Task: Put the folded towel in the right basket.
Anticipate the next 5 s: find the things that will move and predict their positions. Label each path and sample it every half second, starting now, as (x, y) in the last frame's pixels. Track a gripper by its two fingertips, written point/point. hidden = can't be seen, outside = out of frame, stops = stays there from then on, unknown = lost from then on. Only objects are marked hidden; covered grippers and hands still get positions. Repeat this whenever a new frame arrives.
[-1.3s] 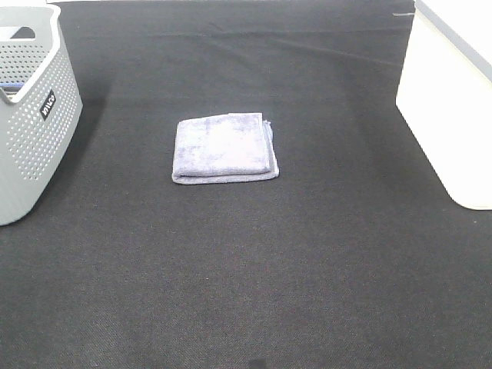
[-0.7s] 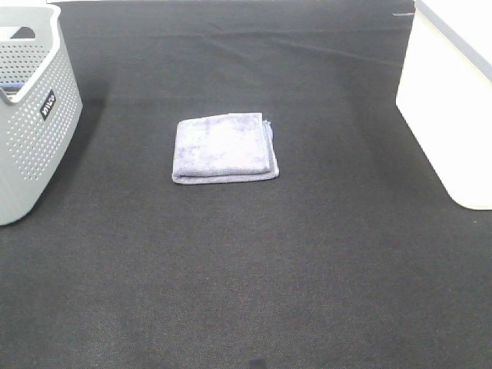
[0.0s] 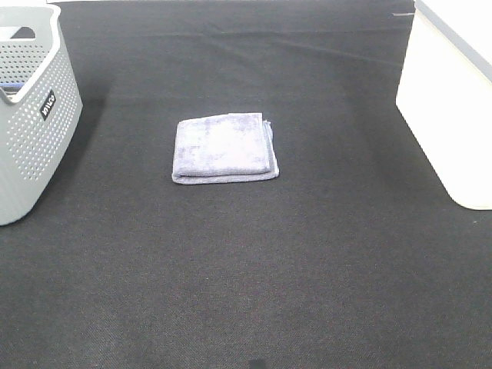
black robot gripper: outside outside outside outside outside outside outside outside (337, 57)/(391, 59) (274, 100)/(316, 112) (255, 135)/(291, 147)

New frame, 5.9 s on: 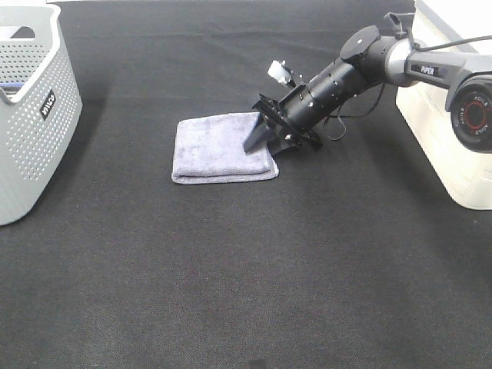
folded lavender towel: (224, 148) (224, 146) (266, 66) (294, 15) hidden (484, 7) hidden hidden hidden hidden hidden
black robot gripper: (246, 151)/(271, 153) (249, 144)/(260, 143) (254, 67)/(262, 68) outside outside outside outside outside outside outside outside

